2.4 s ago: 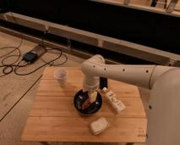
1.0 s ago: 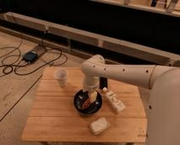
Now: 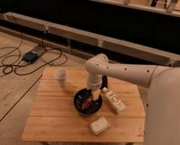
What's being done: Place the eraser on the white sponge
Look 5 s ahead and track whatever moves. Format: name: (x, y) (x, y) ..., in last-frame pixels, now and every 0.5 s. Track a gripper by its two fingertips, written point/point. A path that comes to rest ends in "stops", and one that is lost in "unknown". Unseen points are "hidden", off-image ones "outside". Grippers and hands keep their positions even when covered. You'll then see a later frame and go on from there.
black eraser: (103, 82) (103, 82) (103, 82) (103, 82) (103, 82) (103, 82) (103, 82) (103, 82) (104, 82) (105, 82) (107, 79)
robot's right gripper: (94, 102)/(87, 91) (101, 96)/(94, 86) (106, 90)/(100, 79) (108, 86)/(100, 77) (109, 85)/(99, 77) (109, 85)/(98, 79) (109, 83)/(97, 80) (108, 84)/(97, 80) (106, 84)/(100, 81) (105, 81)/(104, 80) (107, 78)/(107, 78)

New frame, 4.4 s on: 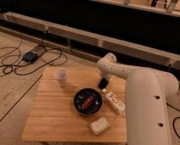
black eraser: (104, 82) (106, 79) (104, 82) (98, 89) (95, 98) (93, 106) (93, 113) (96, 120) (98, 124) (100, 123) (101, 125)
robot's right gripper: (105, 81)/(104, 81) (107, 79)/(106, 78) (105, 81)/(104, 81) (100, 89)/(99, 88) (95, 98)/(94, 97) (95, 106)/(95, 105) (96, 114)/(95, 113) (99, 122)/(98, 121) (102, 129)/(100, 121) (105, 134)/(102, 116) (105, 133)/(102, 115)

